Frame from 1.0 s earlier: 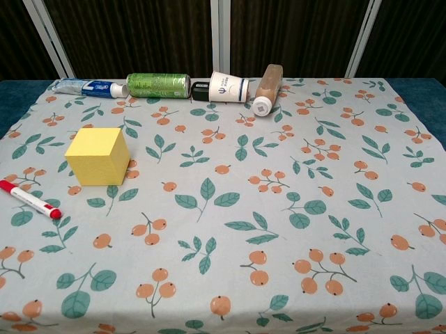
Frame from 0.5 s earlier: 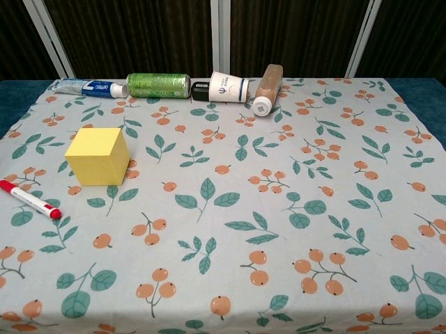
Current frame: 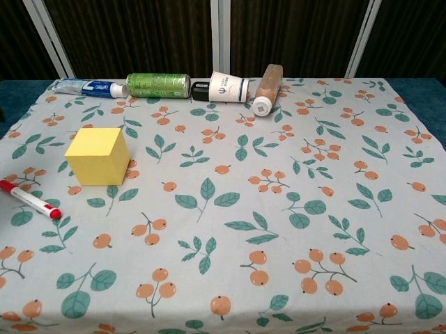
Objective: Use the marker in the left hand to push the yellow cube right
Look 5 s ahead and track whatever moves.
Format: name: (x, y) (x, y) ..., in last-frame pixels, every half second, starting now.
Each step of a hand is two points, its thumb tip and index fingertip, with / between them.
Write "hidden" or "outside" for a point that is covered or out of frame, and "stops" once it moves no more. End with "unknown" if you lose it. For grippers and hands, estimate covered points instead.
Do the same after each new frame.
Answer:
red and white marker: (29, 199) (29, 199) (29, 199) (29, 199) (29, 199) (29, 199) (26, 198) (8, 186) (19, 166) (56, 163) (92, 155)
yellow cube: (98, 156) (98, 156) (98, 156) (98, 156) (98, 156) (98, 156) (98, 156) (98, 156) (98, 156) (112, 154) (144, 146)
left robot hand: outside (19, 210)/(49, 176) (22, 211)/(45, 185) (19, 213)/(38, 191) (20, 210)/(36, 194) (25, 205)/(34, 196) (24, 203)/(29, 193) (5, 193)/(8, 181) (17, 173)/(19, 163) (54, 170)/(56, 159) (88, 160)/(90, 150)

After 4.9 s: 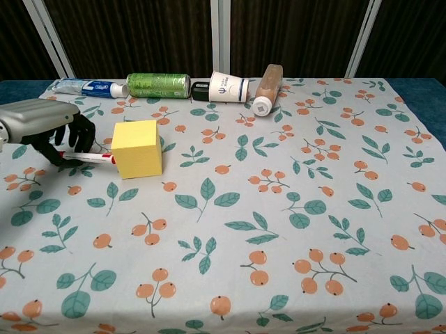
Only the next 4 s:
red and white marker: (86, 157) (115, 145) (105, 147) (123, 142) (160, 136) (191, 134) (163, 135) (129, 156) (123, 161)
yellow cube: (137, 148) (171, 138) (172, 137) (185, 136) (217, 136) (251, 136) (254, 138) stops
left robot hand: (82, 163)/(84, 152) (114, 150)/(116, 141) (105, 152)/(106, 143) (123, 147)/(124, 137) (159, 141)/(161, 132) (190, 140)/(193, 130) (162, 142)/(165, 131) (118, 156)/(137, 135) outside

